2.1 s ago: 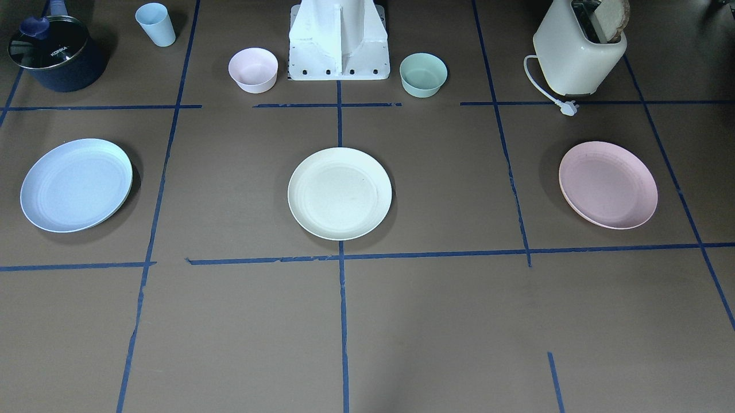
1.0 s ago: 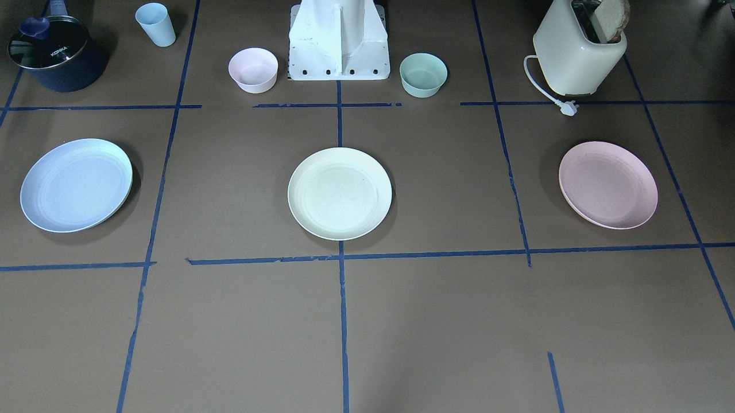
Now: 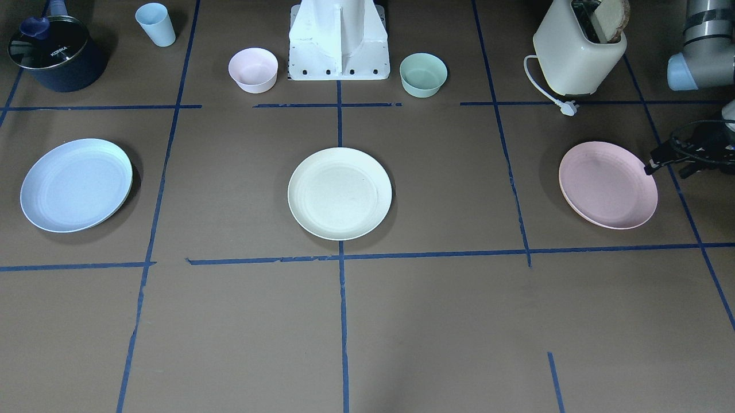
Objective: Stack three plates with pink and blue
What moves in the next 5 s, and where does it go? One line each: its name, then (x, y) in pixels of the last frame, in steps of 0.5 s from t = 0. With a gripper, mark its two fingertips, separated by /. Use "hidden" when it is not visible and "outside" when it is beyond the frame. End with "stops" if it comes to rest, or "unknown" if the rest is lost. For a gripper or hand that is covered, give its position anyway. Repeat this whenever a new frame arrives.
pink plate: (608, 185) (608, 185) (599, 186) (572, 192) (499, 197) (402, 200) (370, 196) (339, 193) stops
robot's left gripper: (678, 176)/(645, 173) (655, 176)/(629, 175) (641, 178)/(633, 179) (621, 180)/(619, 180) (547, 187)/(546, 187) (434, 192)/(433, 192) (390, 181)/(389, 181) (395, 179)/(379, 179) (470, 193)/(434, 188) (641, 193)/(598, 183) outside/(730, 136)

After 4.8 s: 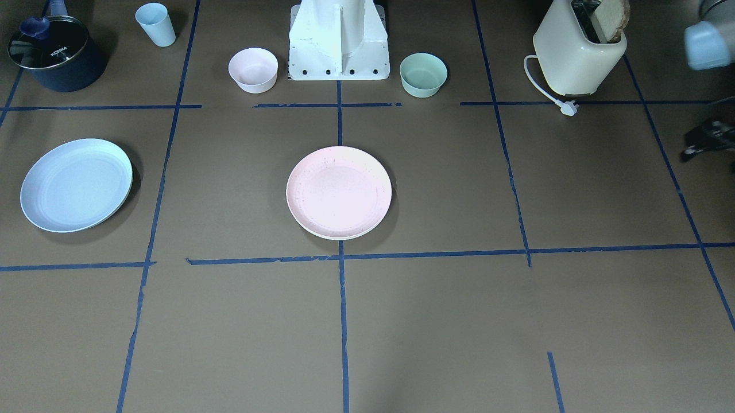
light blue plate: (76, 185) (76, 185) (76, 185) (76, 185) (76, 185) (111, 189) (155, 195) (210, 197) (296, 188) (332, 186) (335, 188)
robot's left gripper: (727, 170)/(681, 160) outside stops
robot's right gripper: outside outside (21, 177)/outside (49, 181)/(14, 186) (46, 187)/(27, 189) (41, 188)/(38, 189) (81, 193)/(79, 193) (184, 193)/(183, 194) (273, 179)/(271, 179) (289, 174)/(287, 174) (300, 172)/(279, 172)

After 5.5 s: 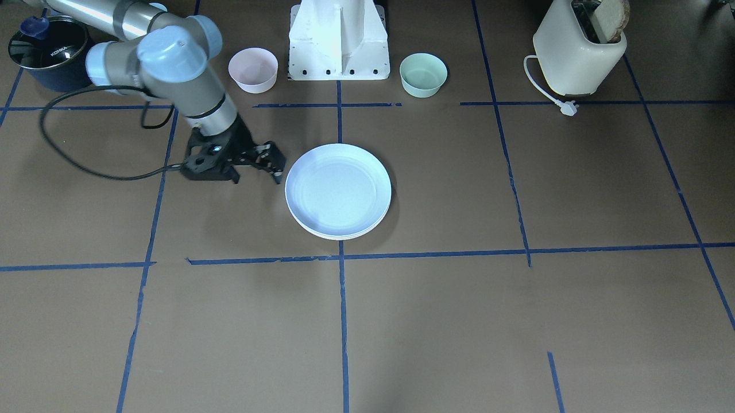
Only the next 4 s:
robot's right gripper: (275, 183)/(235, 183) (144, 206)/(96, 213) outside outside stops

